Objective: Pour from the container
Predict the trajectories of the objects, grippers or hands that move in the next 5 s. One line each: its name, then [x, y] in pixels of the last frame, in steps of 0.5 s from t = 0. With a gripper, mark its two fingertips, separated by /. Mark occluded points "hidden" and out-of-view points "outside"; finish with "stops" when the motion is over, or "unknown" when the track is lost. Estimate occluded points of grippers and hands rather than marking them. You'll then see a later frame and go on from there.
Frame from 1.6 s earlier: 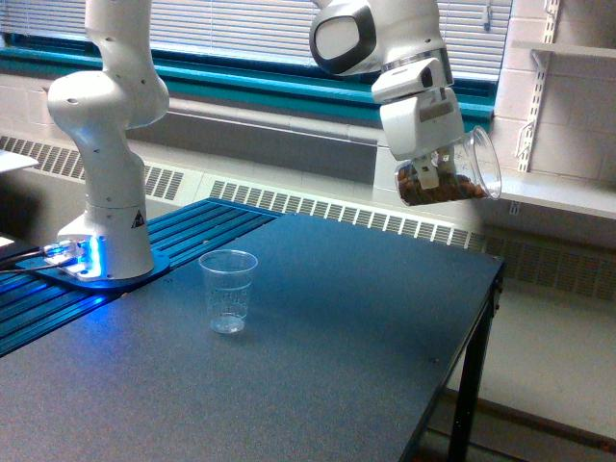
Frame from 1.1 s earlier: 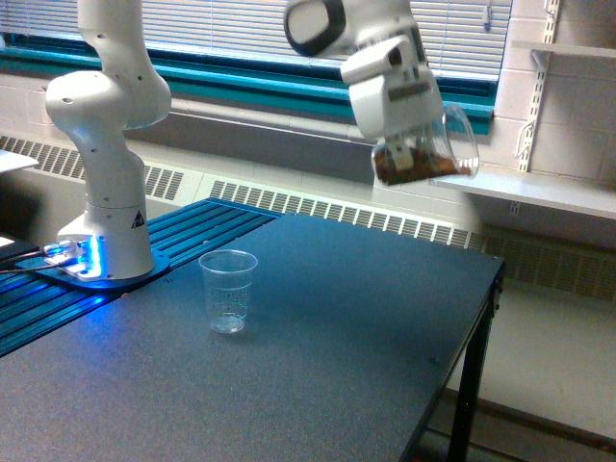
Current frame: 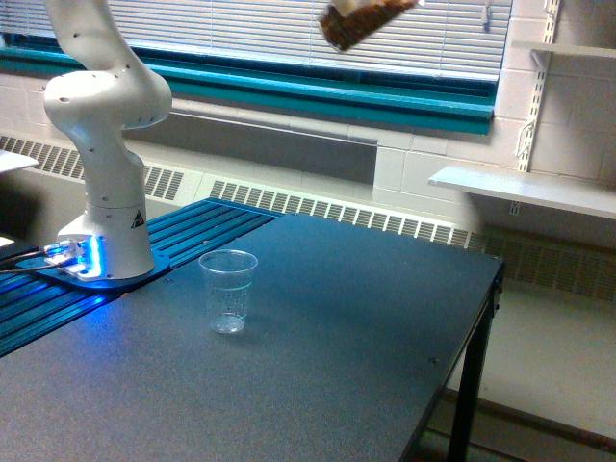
clear plastic container: [371, 2] [338, 13] [311, 29] [297, 61] [272, 75] [247, 103] [234, 125] [226, 138] [221, 149] [216, 161] [212, 170]
brown almonds: [360, 21] [328, 33] [300, 50] [287, 85] [260, 96] [235, 120] [224, 140] [217, 151] [212, 160] [207, 169] [205, 177]
gripper: [363, 20]/[365, 20] outside [302, 53]/[305, 53] [290, 81]/[293, 81] [262, 93]/[265, 93] [235, 119]/[239, 119] [224, 138]/[228, 138] [216, 151]/[219, 150] [209, 161]/[213, 161] [205, 171]/[208, 171] [204, 181]/[208, 180]

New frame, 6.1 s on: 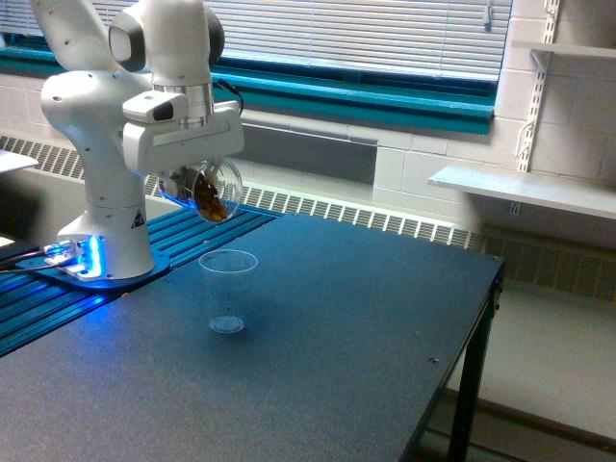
clear plastic container: [203, 187] [205, 193] [208, 200] [214, 207] [217, 218] [218, 229] [222, 235] [224, 237] [219, 240] [215, 244] [209, 247]
brown almonds: [202, 194] [205, 202] [208, 209] [216, 220] [221, 238] [222, 263] [226, 288] [230, 303] [233, 306] [236, 309] [238, 312]
gripper: [192, 192]/[196, 191] [194, 200]/[198, 199] [196, 205]/[201, 204] [204, 212]/[208, 210] [205, 223]/[209, 221] [204, 234]/[208, 233] [210, 235]/[214, 233] [211, 236]/[215, 234] [210, 239]/[214, 237] [204, 243]/[207, 242] [196, 246]/[200, 245]

